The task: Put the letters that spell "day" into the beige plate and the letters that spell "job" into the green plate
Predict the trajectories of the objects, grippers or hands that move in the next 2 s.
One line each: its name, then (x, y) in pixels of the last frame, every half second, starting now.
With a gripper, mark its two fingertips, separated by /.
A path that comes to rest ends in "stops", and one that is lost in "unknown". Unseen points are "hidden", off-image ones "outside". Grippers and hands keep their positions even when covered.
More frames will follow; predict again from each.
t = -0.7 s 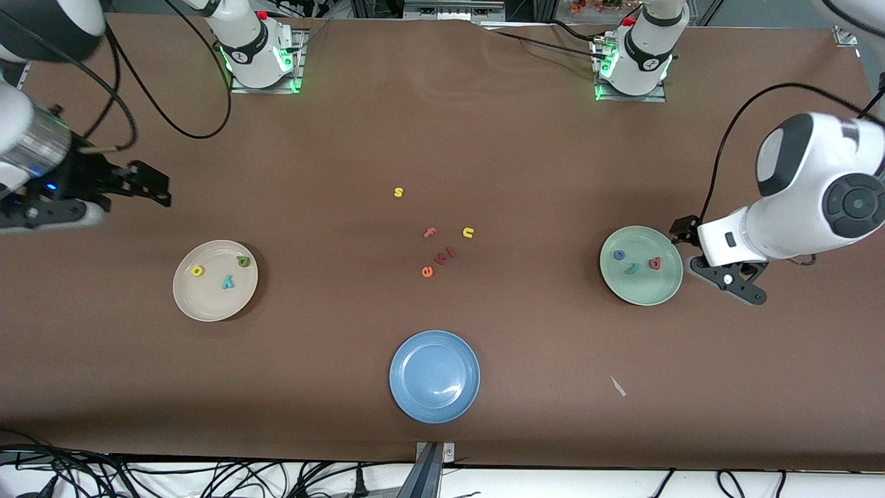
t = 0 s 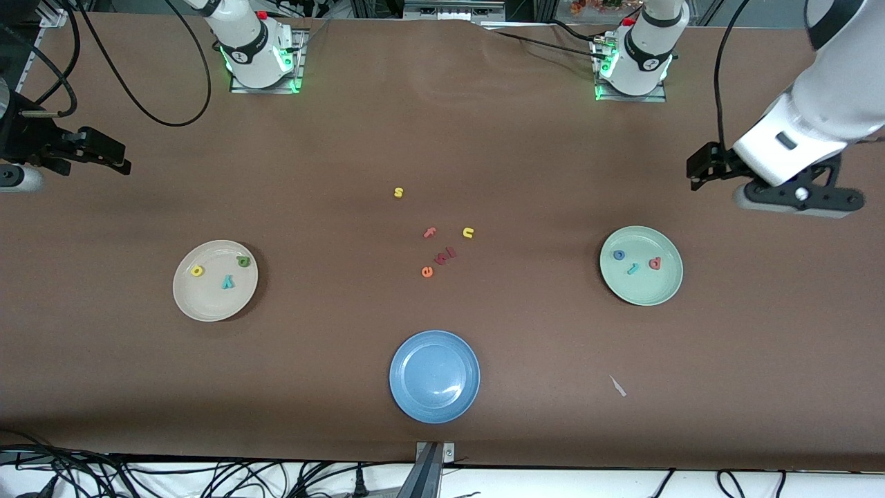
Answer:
robot's left gripper: (692, 186)/(751, 192) (733, 173)/(792, 172) (728, 166)/(785, 165) (719, 162)/(776, 162) (719, 159)/(776, 159)

